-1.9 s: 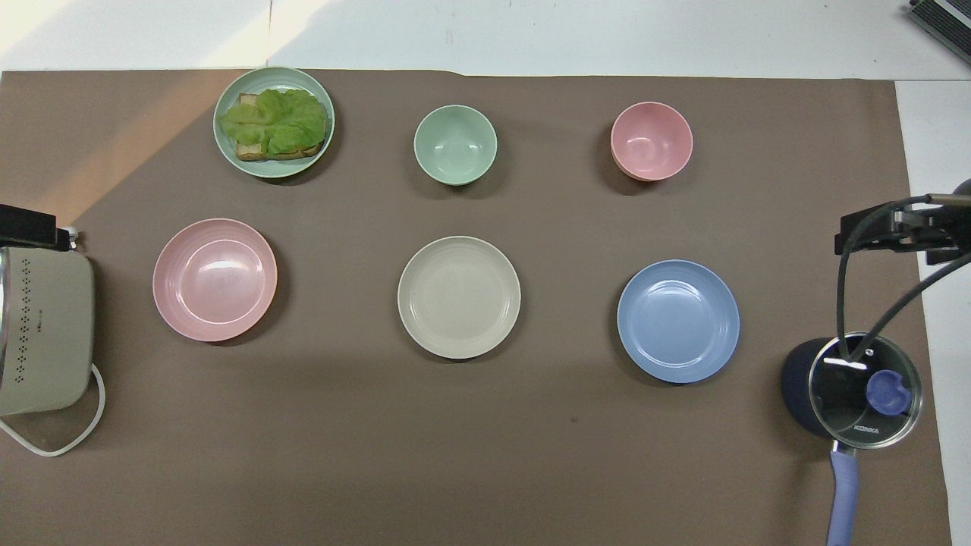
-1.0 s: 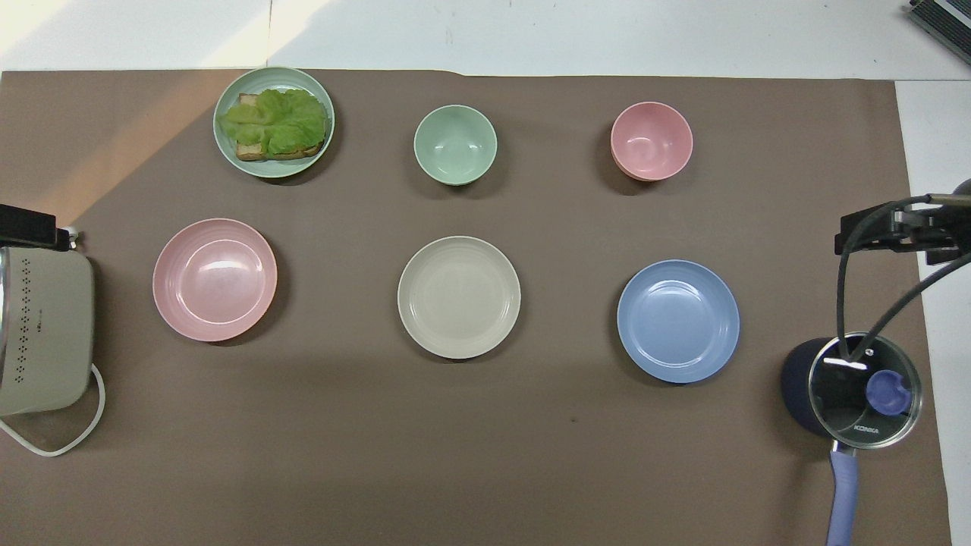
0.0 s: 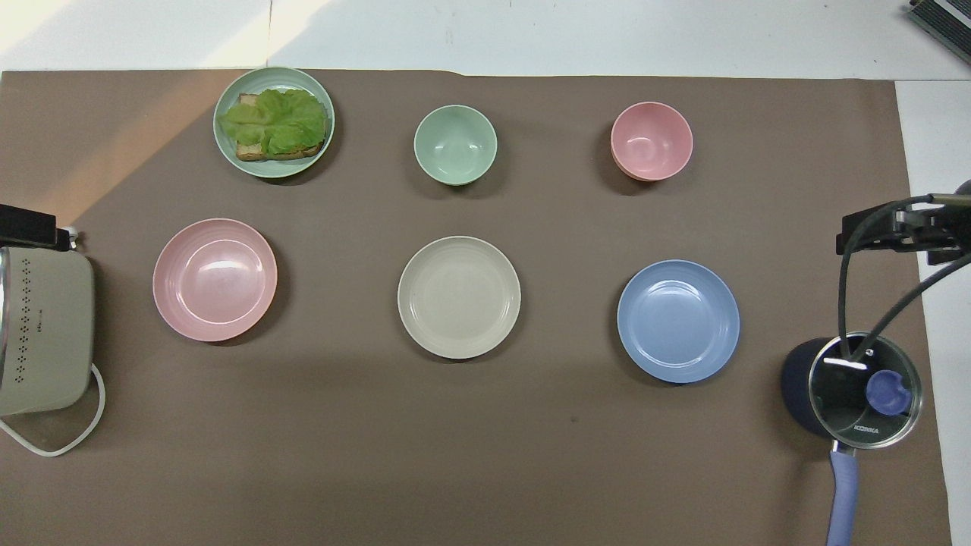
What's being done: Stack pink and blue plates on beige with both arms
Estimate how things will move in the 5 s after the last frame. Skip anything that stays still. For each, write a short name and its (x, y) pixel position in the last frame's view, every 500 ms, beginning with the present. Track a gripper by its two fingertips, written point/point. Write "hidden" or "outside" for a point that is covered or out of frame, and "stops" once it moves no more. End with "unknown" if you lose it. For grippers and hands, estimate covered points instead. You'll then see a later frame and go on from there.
pink plate: (215, 279) (215, 279) (215, 279) (215, 279) (215, 279) (215, 279) (215, 279) (215, 279) (215, 279) (230, 284) (250, 275)
robot's left gripper: (58, 240)/outside (58, 240)/outside (59, 240)/outside (104, 254)/(27, 262) (148, 272)/(85, 280) (175, 281)/(118, 290) (175, 298)/(122, 312) (183, 296)/(132, 315) (190, 301)/(149, 318) (172, 309)/(167, 311) (152, 298)/(149, 299)

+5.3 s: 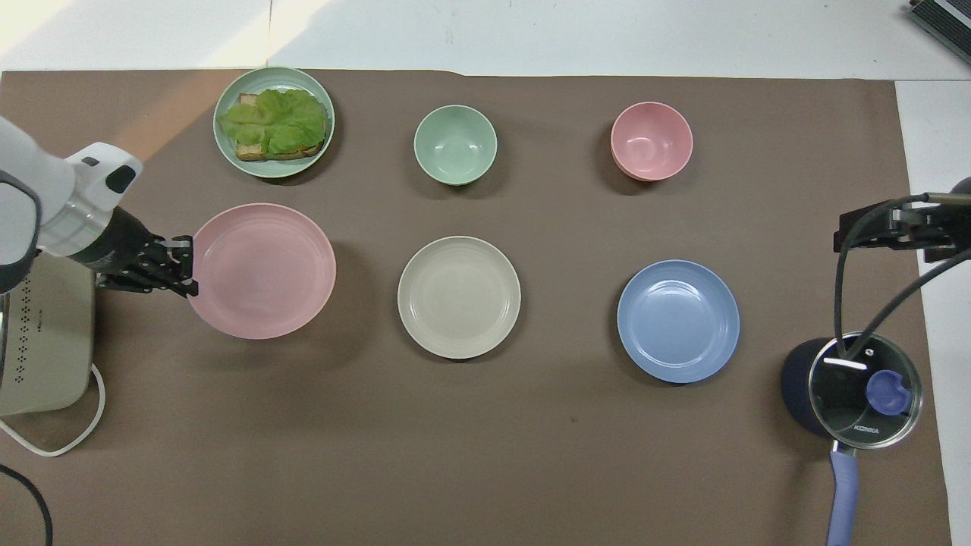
pink plate: (261, 270) (380, 283) (440, 294) (458, 296) stops
robot's left gripper: (194, 288)/(191, 290) (318, 302)/(315, 303) (384, 311)/(382, 312) (398, 302)/(367, 314) (352, 274)/(299, 295) (251, 240)/(191, 252) (175, 219)/(106, 225) (139, 221)/(62, 225) (131, 222)/(51, 226) stops
robot's right gripper: (927, 251)/(841, 242) (927, 251)/(841, 242) (927, 251)/(841, 242) (927, 251)/(841, 242) (928, 251)/(841, 242) (900, 254)/(819, 246) (828, 287)/(763, 281) (774, 312)/(723, 305) (752, 324)/(712, 315) (750, 330)/(718, 321) (736, 328)/(730, 327)

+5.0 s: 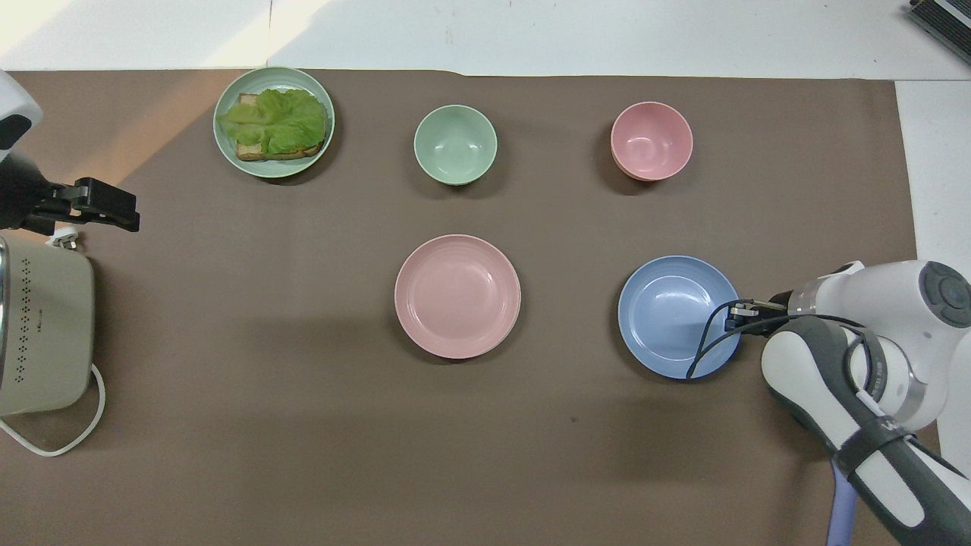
blue plate: (680, 317) (671, 292) (539, 281) (479, 297) (468, 306) (462, 301) stops
robot's right gripper: (736, 328)/(730, 326) (737, 301)/(734, 301) (592, 279)/(589, 278) (538, 306)/(535, 306) (529, 316)/(526, 315) (526, 311)/(521, 311) (547, 308)/(505, 302) (669, 273)/(609, 259) (857, 269)/(787, 254) (936, 256)/(851, 242) (932, 254)/(846, 242)

